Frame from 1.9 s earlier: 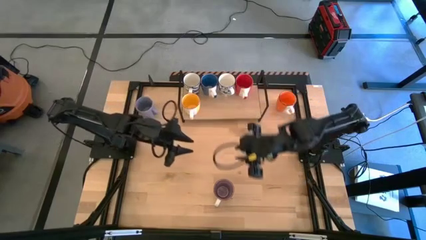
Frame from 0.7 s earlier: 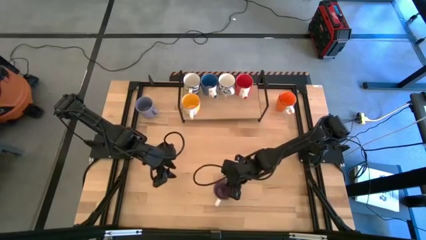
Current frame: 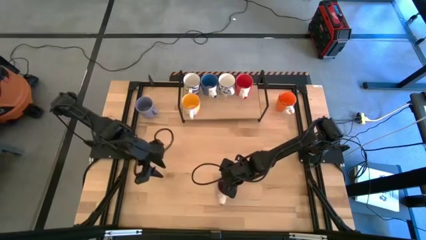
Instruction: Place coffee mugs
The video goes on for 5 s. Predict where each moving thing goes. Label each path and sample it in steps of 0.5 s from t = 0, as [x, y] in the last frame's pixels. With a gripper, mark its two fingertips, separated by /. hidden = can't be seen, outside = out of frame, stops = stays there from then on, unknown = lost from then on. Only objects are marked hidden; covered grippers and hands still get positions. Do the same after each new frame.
white mug with purple interior: [223, 191] [214, 159] [212, 114] [212, 110] [212, 107] [211, 106] stops
robot's left gripper: [166, 169]/[163, 177] [162, 157]/[160, 165] [162, 152]/[161, 160] [163, 150]/[162, 158] [163, 150]/[162, 158] [163, 149]/[162, 157] [163, 149]/[162, 157] [163, 149]/[162, 157] [163, 149]/[162, 157] [164, 146]/[164, 154] [167, 133]/[168, 142]
robot's right gripper: [225, 179]/[226, 179] [217, 148]/[217, 147] [215, 104]/[215, 104] [216, 94]/[216, 94] [214, 97]/[214, 97] [210, 99]/[210, 99] [209, 99]/[209, 98] [208, 99]/[210, 95] [212, 99]/[213, 94] [226, 113]/[228, 108] [259, 106]/[262, 101]

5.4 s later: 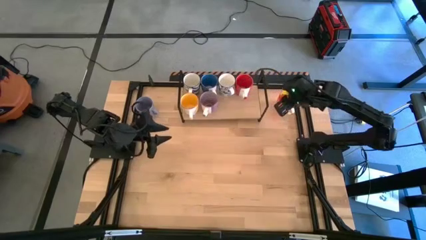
white mug with orange interior: [286, 103] [286, 103] [286, 104] [287, 106] [289, 112] [282, 125] [264, 139] [247, 142] [241, 143] stops
robot's left gripper: [169, 129]/[172, 137] [173, 120]/[176, 128] stops
robot's right gripper: [281, 99]/[286, 95] [284, 106]/[291, 101] [279, 110]/[284, 106] [281, 111]/[281, 110] [285, 114]/[285, 114] [276, 128]/[276, 128] [260, 143]/[260, 142] [242, 146]/[242, 146] [236, 150]/[236, 150] [235, 153]/[237, 150] [234, 148]/[239, 142]

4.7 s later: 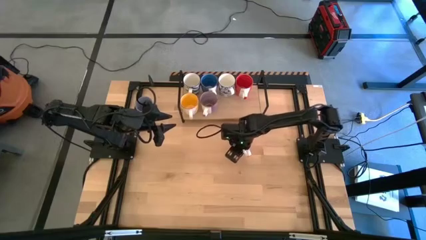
white mug with orange interior: [242, 143] [242, 143] [242, 143] [242, 143] [240, 143] [238, 144] [235, 136] [232, 116] [230, 108] [228, 105] [226, 103]
robot's right gripper: [235, 155]/[239, 150] [238, 145]/[243, 138] [246, 159]/[252, 152] [246, 156]/[252, 150] [243, 153]/[246, 150] [243, 153]/[244, 152] [238, 147]/[239, 146] [236, 124]/[237, 124] [231, 119]/[232, 119] [230, 115]/[231, 115] [227, 114]/[229, 114]

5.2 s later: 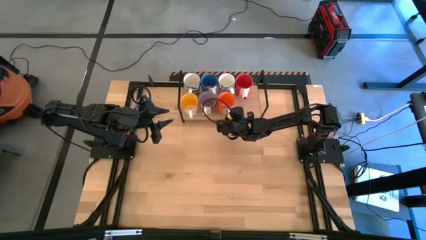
solid lavender mug: [146, 107] [146, 107] [146, 107] hidden hidden hidden hidden [150, 115] [159, 126] [169, 141] [194, 159]
robot's left gripper: [170, 111]/[173, 120] [170, 111]/[173, 120] [169, 116]/[172, 124] [151, 114]/[158, 118] [143, 107]/[152, 110] [146, 109]/[154, 112] [149, 115]/[156, 119] [155, 122]/[155, 122] [163, 127]/[164, 128] [170, 145]/[171, 145] [194, 163]/[194, 164]
robot's right gripper: [226, 114]/[229, 114] [227, 115]/[232, 114] [231, 125]/[236, 121] [247, 133]/[250, 127] [252, 141]/[255, 135] [253, 143]/[255, 137] [253, 140]/[256, 134] [253, 140]/[256, 134] [252, 146]/[255, 141] [253, 171]/[255, 160] [262, 187]/[264, 177]

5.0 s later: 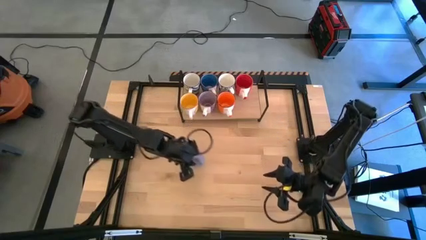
solid lavender mug: [194, 159] hidden hidden hidden hidden [227, 170] [227, 170] [227, 170] [233, 157] [241, 133] [245, 114]
robot's left gripper: [194, 163]/[194, 164] [221, 176]/[221, 177] [228, 179]/[228, 180] [229, 177]/[229, 180] [228, 172]/[227, 178] [200, 161]/[200, 168] [173, 154]/[173, 160] [171, 151]/[170, 157] stops
robot's right gripper: [262, 187]/[264, 177] [262, 190]/[265, 180] [259, 192]/[262, 183] [257, 194]/[261, 185] [256, 195]/[259, 186] [240, 185]/[243, 175] [227, 165]/[232, 158] [230, 168]/[235, 161] [235, 157]/[235, 157] [249, 124]/[249, 124] [253, 105]/[253, 105]

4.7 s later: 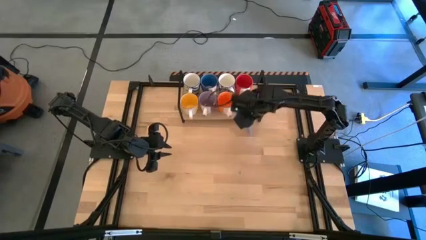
solid lavender mug: [245, 121] [246, 110] [245, 107] stops
robot's left gripper: [172, 149]/[172, 154] [172, 149]/[172, 154] [172, 148]/[172, 154] [172, 148]/[172, 153] [172, 147]/[172, 153] [173, 144]/[173, 150] [173, 144]/[173, 150] [173, 144]/[173, 150] [173, 144]/[173, 150] [180, 151]/[180, 156] [176, 148]/[176, 148]
robot's right gripper: [251, 114]/[251, 114] [253, 101]/[253, 100] [251, 99]/[251, 99] [250, 100]/[251, 99] [251, 99]/[251, 99] [250, 102]/[250, 102] [249, 101]/[250, 100] [248, 101]/[253, 98] [247, 95]/[252, 91] [234, 116]/[237, 111] [247, 126]/[247, 126]

